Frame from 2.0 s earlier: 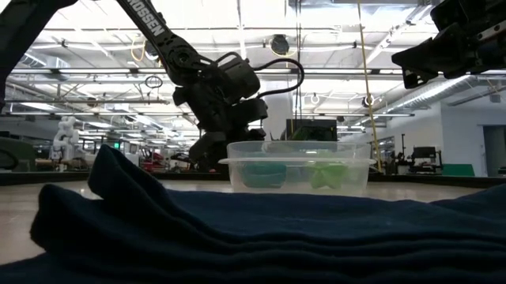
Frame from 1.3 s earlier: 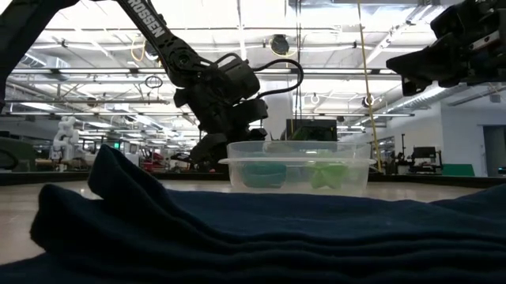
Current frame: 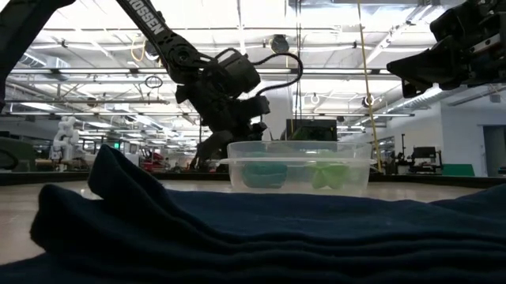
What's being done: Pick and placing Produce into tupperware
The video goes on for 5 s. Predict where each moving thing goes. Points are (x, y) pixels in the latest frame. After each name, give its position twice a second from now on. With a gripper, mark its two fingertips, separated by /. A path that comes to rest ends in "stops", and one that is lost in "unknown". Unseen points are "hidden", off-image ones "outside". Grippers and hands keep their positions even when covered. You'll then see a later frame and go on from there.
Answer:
orange toy carrot: hidden (276, 124) (253, 73) (234, 30) (220, 17) (207, 3) (236, 3) (257, 32) (267, 57) (275, 80) (284, 103)
robot's left gripper: (270, 173)/(265, 178) (270, 127)/(266, 130) (244, 86)/(238, 87) (227, 40)/(221, 37) (206, 13)/(200, 9) (199, 1)/outside (235, 7)/outside (248, 49)/(246, 39) (254, 59)/(252, 47) (267, 105)/(267, 96) (269, 116)/(271, 107)

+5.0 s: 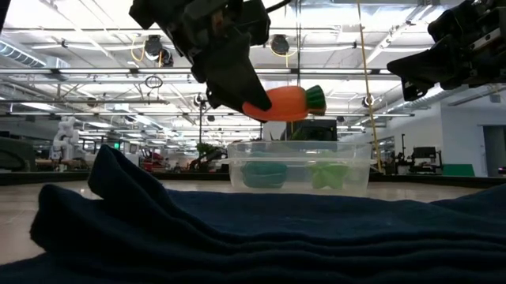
orange toy carrot: (284, 103) (282, 117) (280, 130) (301, 120) (308, 132) (293, 139) (282, 146) (279, 151) (281, 152) (286, 150) (289, 151)
robot's left gripper: (269, 116)/(271, 107) (265, 141)/(264, 136) (264, 144)/(260, 140) (283, 119)/(281, 115) (291, 136)/(289, 134) (271, 144)/(267, 143) (263, 148)/(256, 147) (262, 155)/(255, 154) (267, 153)/(261, 153) (267, 153)/(262, 152) (269, 152)/(266, 151)

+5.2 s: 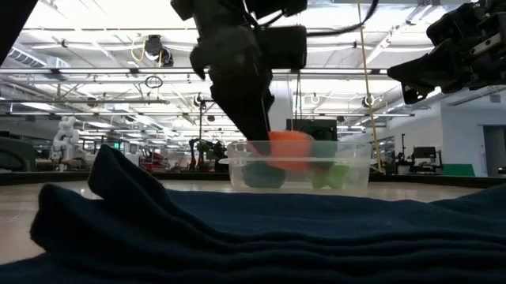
orange toy carrot: (291, 152) (288, 160) (286, 168) (285, 172) (283, 174) stops
robot's left gripper: (271, 155)/(268, 153) (269, 171)/(265, 173) (269, 172)/(262, 173) (270, 171)/(260, 173) (264, 152)/(253, 152) (261, 91)/(256, 89) (259, 47)/(259, 47) outside outside outside (162, 17)/(162, 17)
robot's right gripper: (387, 79)/(387, 79) (388, 83)/(388, 83) (388, 83)/(388, 83) (388, 83)/(388, 83) (388, 83)/(388, 83) (388, 83)/(388, 83) (388, 83)/(388, 83) (387, 78)/(387, 78) (386, 72)/(386, 72) (386, 65)/(386, 65) (386, 63)/(386, 63)

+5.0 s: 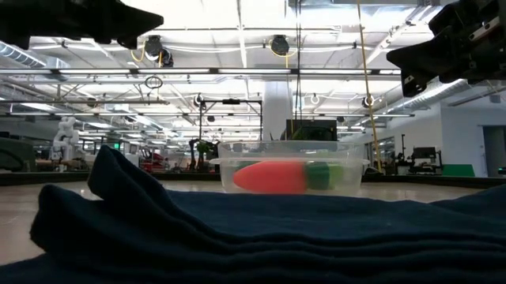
robot's left gripper: (162, 17)/(162, 17) (146, 25)/(146, 25) (140, 40)/(140, 40) (128, 34)/(128, 34) (118, 40)/(118, 40) (118, 54)/(118, 54) (118, 63)/(118, 63) (119, 76)/(119, 76) stops
robot's right gripper: (386, 63)/(386, 63) (386, 63)/(386, 63) (386, 60)/(386, 60) (386, 60)/(386, 60) (386, 59)/(386, 59) (379, 62)/(379, 62) (381, 74)/(381, 74) (389, 83)/(389, 83) (396, 82)/(396, 82) (409, 77)/(409, 77) (409, 91)/(409, 91)

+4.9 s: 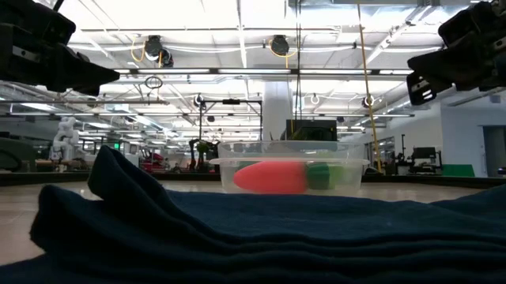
robot's right gripper: (409, 83)/(409, 83) (409, 88)/(409, 88) (420, 79)/(420, 79) (416, 86)/(416, 86) stops

